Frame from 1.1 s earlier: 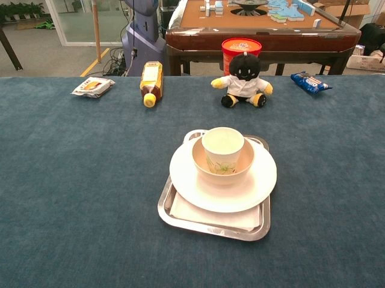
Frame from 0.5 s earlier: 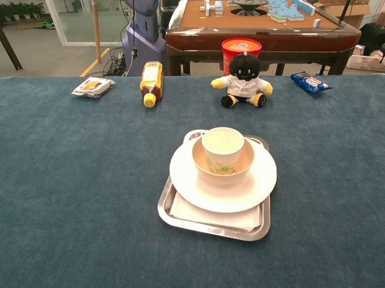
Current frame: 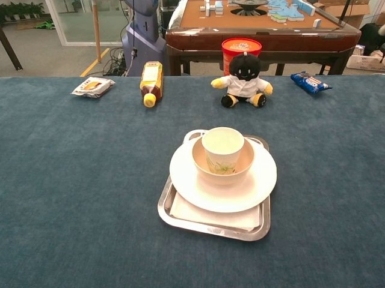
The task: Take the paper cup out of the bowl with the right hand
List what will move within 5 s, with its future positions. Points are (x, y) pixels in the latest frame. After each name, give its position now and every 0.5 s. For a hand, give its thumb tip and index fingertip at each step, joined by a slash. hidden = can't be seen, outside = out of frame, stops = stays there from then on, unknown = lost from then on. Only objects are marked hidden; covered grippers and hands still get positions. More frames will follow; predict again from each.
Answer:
white paper cup with green print: (223, 152) (223, 152) (223, 152) (223, 152) (223, 152) (223, 152) (223, 152) (228, 149) (232, 140) (239, 119) (271, 105)
right robot hand: outside (313, 106)/(310, 83) (276, 122)/(274, 107) (256, 138)/(254, 129) (249, 150)/(242, 136) (241, 156)/(234, 143) (234, 160)/(229, 151) (230, 157)/(233, 150) (229, 153)/(236, 147) (235, 132)/(242, 126) (266, 117)/(274, 111)

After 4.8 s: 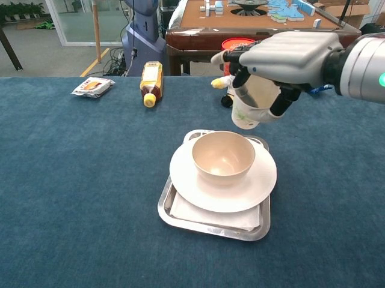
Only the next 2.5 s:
white paper cup with green print: (254, 101) (296, 109) (315, 137) (310, 154) (306, 154) (306, 154)
right robot hand: (250, 115)/(257, 108) (291, 122)/(300, 115) (310, 148)/(319, 143) (306, 164)/(315, 158) (313, 164)/(312, 149) (347, 137)/(343, 115)

